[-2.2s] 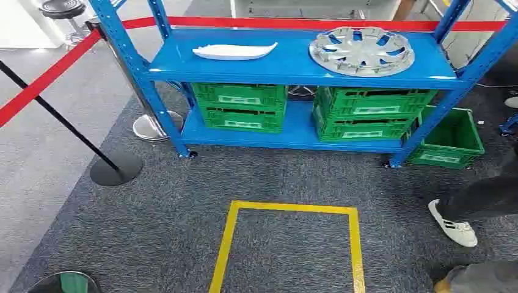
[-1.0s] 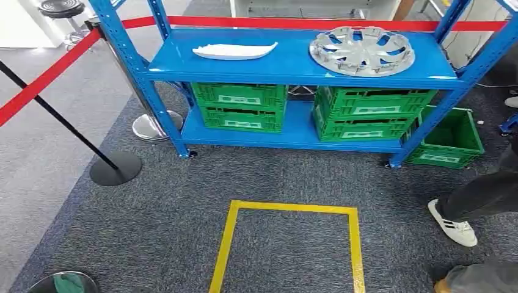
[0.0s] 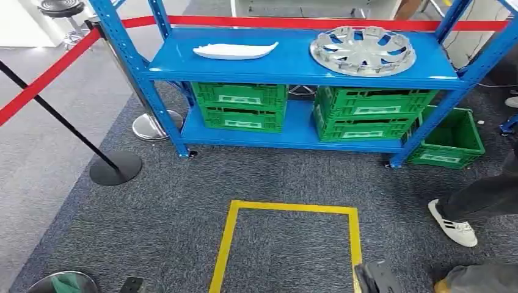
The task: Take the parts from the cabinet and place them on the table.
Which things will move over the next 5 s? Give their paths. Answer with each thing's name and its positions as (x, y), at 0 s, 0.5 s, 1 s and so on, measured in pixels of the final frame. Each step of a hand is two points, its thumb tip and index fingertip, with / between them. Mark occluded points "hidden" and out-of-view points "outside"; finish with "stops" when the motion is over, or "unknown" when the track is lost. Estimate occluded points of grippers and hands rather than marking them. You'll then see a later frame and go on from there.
silver plastic hubcap: (362, 51) (362, 51) (364, 51) (367, 56) (374, 59) (389, 71) (398, 84) (415, 96) (408, 96) (401, 96) (391, 94)
right robot hand: (359, 271)/(368, 267) (383, 234)/(374, 197) (404, 217)/(377, 150) (482, 270)/(377, 148) (494, 288)/(365, 163) (496, 292)/(367, 169) (498, 292)/(369, 169) (498, 292)/(369, 167) (499, 286)/(374, 162) (510, 282)/(381, 158) (510, 281)/(383, 159)

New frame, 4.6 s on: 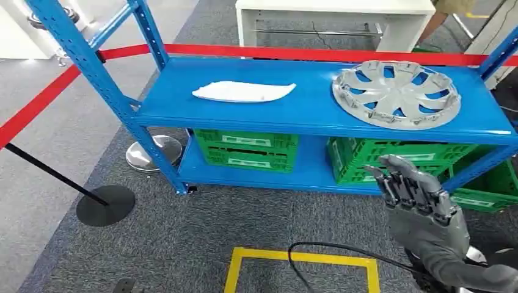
silver plastic hubcap: (397, 95) (390, 94) (388, 95) (394, 100) (390, 107) (387, 116) (392, 128) (394, 137) (387, 139) (392, 143) (389, 144)
right robot hand: (512, 279)/(382, 157) (510, 282)/(384, 159) (515, 287)/(393, 163) (516, 288)/(398, 166) (516, 288)/(399, 167) (516, 290)/(397, 168) (516, 291)/(401, 168) (469, 269)/(363, 161) (382, 200)/(332, 142) (344, 170)/(319, 138) (349, 176)/(324, 147)

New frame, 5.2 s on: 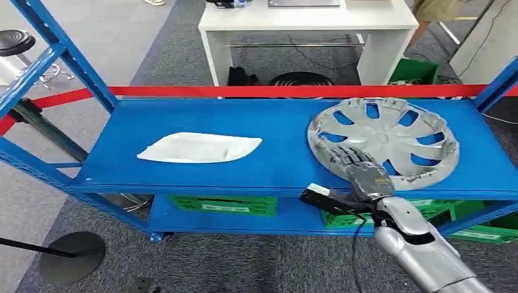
silver plastic hubcap: (383, 143) (386, 145) (389, 147) (392, 149) (402, 157) (412, 164) (430, 164) (409, 144) (325, 185) (199, 267) (172, 271)
right robot hand: (352, 179)/(328, 151) (366, 183)/(348, 159) (380, 186)/(368, 168) (393, 190)/(388, 176) (393, 198)/(388, 181) (393, 206)/(388, 186) (397, 212)/(404, 189) (400, 213)/(439, 196) (389, 240)/(405, 207) (368, 284)/(326, 221) (363, 292)/(314, 224)

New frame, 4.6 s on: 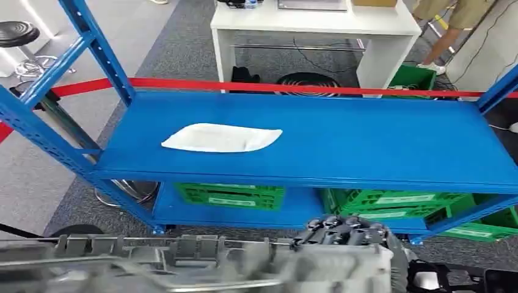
silver plastic hubcap: (174, 283) (171, 268) (168, 253) (167, 235) (173, 214) (189, 221) (197, 221) (195, 225) (191, 228) (209, 225) (234, 218)
right robot hand: (364, 292)/(310, 224) (363, 292)/(315, 224) (361, 292)/(320, 224) (357, 292)/(325, 223) (344, 288)/(326, 219) (340, 288)/(319, 229) (347, 290)/(326, 230) (361, 292)/(333, 231) (369, 292)/(343, 232) (384, 292)/(359, 236) (405, 292)/(380, 240)

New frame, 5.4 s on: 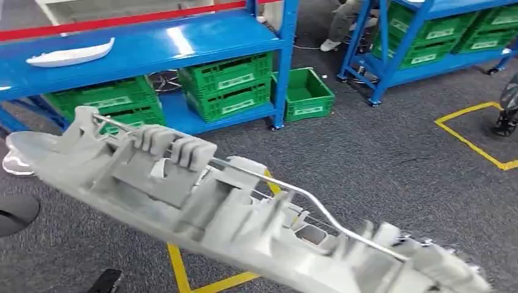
silver plastic hubcap: (239, 215) (235, 223) (249, 213) (263, 204) (268, 202) (271, 194) (287, 165) (290, 157) (288, 158) (304, 148) (304, 142)
right robot hand: (421, 292)/(397, 247) (421, 292)/(397, 244) (414, 292)/(391, 242) (406, 292)/(386, 239) (413, 292)/(388, 237) (416, 288)/(388, 228) (429, 270)/(401, 219) (424, 270)/(395, 213) (416, 277)/(390, 220) (414, 266)/(397, 213) (399, 257)/(386, 207)
human hand on the left: outside outside outside (360, 73)/(356, 79) (275, 65)/(274, 74) (188, 45)/(190, 53) (126, 20)/(127, 29) (54, 28)/(58, 39) (11, 35)/(13, 47) outside outside
human hand on the right: outside outside outside (393, 5)/(395, 15) outside outside outside outside outside outside (209, 98)/(209, 107)

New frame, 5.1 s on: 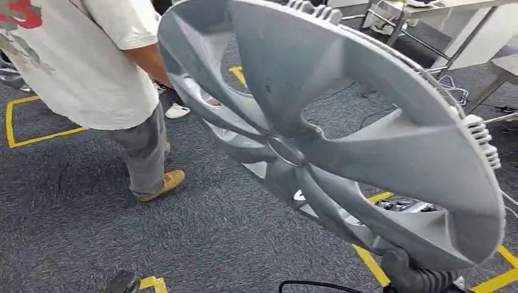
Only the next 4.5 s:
silver plastic hubcap: (299, 142) (293, 139) (283, 153) (279, 153) (275, 152) (274, 152) (274, 151) (276, 148) (274, 151) (281, 147)
right robot hand: (393, 257)/(378, 206) (376, 249)/(366, 202) (368, 257)/(359, 210) (367, 256)/(358, 210) (366, 255)/(357, 209) (366, 253)/(356, 208) (366, 252)/(356, 207) (366, 248)/(356, 203) stops
human hand on the right: (217, 99)/(220, 106) (178, 87)/(176, 96) outside outside outside outside outside outside (80, 78)/(70, 85) (66, 30)/(54, 36)

